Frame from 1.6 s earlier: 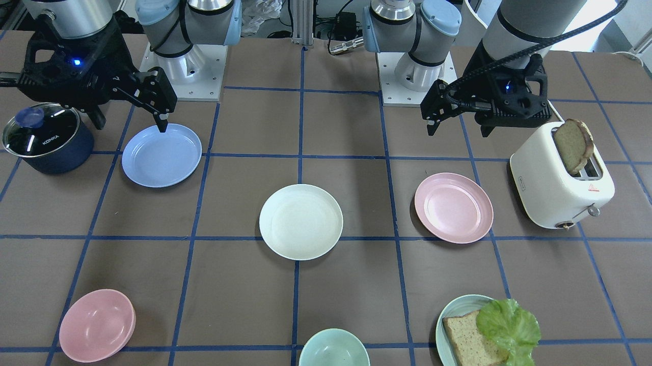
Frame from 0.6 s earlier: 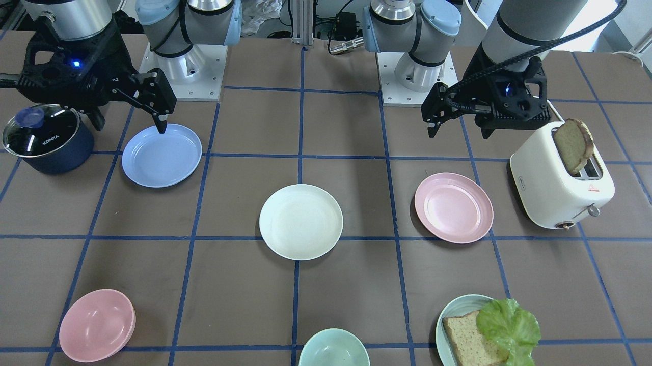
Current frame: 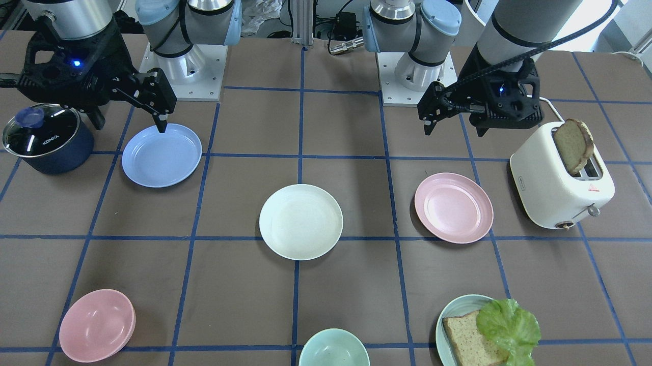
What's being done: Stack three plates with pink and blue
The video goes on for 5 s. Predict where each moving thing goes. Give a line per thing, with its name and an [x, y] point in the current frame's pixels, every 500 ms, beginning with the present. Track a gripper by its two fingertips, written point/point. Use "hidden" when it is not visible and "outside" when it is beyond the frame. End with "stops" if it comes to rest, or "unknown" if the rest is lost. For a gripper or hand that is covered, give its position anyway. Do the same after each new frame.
blue plate: [162, 156] [162, 156] [162, 156] [162, 156] [162, 156] [163, 155] [165, 155] [163, 164] [180, 183] [216, 200] [238, 210]
pink plate: [453, 207] [453, 207] [453, 207] [453, 207] [453, 207] [453, 207] [453, 207] [452, 208] [452, 217] [428, 221] [386, 217]
robot's left gripper: [470, 135]/[423, 133] [456, 154]/[414, 147] [443, 186]/[405, 177] [431, 198]/[400, 189] [429, 201]/[400, 191] [427, 201]/[400, 193] [423, 203]/[400, 196] [417, 203]/[410, 201] [423, 205]/[421, 205] [395, 205]/[393, 205] [356, 194]/[354, 194]
robot's right gripper: [162, 130]/[106, 127] [177, 127]/[124, 127] [195, 135]/[149, 138] [173, 150]/[132, 161] [146, 157]/[110, 171] [146, 162]/[113, 175] [140, 170]/[127, 175] [127, 178]/[124, 179] [129, 192]/[127, 192] [183, 202]/[181, 203] [203, 211]/[202, 211]

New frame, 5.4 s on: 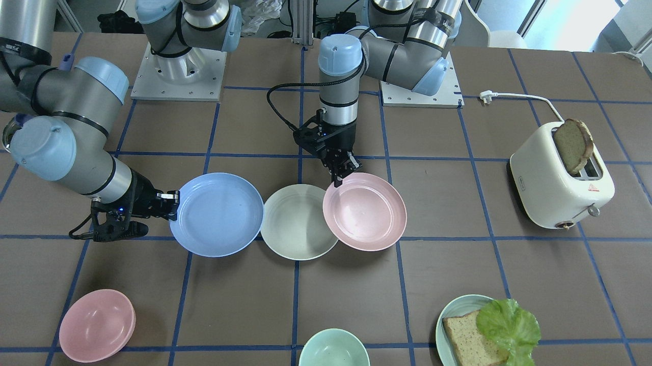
pink plate: [365, 211] [342, 206] [318, 200] [304, 199] [300, 203] [297, 206] [296, 207] [297, 212] [298, 217] stops
robot's left gripper: [338, 187]/[337, 186] [314, 173]/[313, 172] [302, 166]/[301, 165] [288, 171]/[287, 170] [287, 174]/[286, 173] [285, 176]/[285, 174] [285, 177]/[285, 176] [287, 181]/[287, 180] [287, 187]/[285, 182] [289, 186]/[279, 166] [299, 168]/[285, 149]

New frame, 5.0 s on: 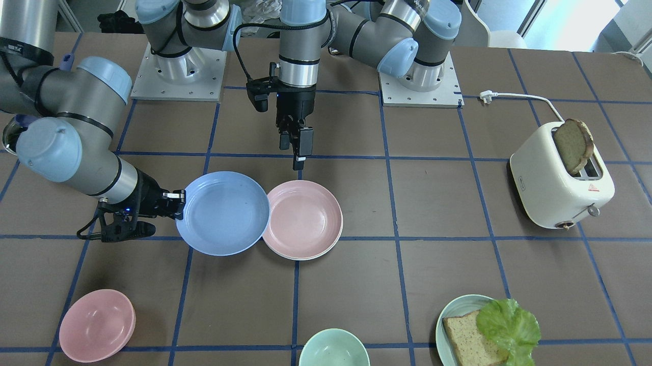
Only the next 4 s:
blue plate: [222, 213] [245, 211] [268, 212] [291, 216] [301, 218] stops
robot's left gripper: [296, 170]/[284, 151] [332, 154]/[311, 136] [388, 144]/[356, 126] [451, 139]/[407, 120] [479, 131]/[429, 117] [492, 124]/[443, 118] [489, 115]/[441, 113] [479, 110]/[433, 112] [476, 111]/[432, 115]
robot's right gripper: [182, 215]/[180, 216] [217, 208]/[216, 208] [256, 205]/[254, 205] [264, 208]/[261, 208] [255, 211]/[221, 212] [185, 164]/[135, 165] [154, 114]/[100, 113] stops

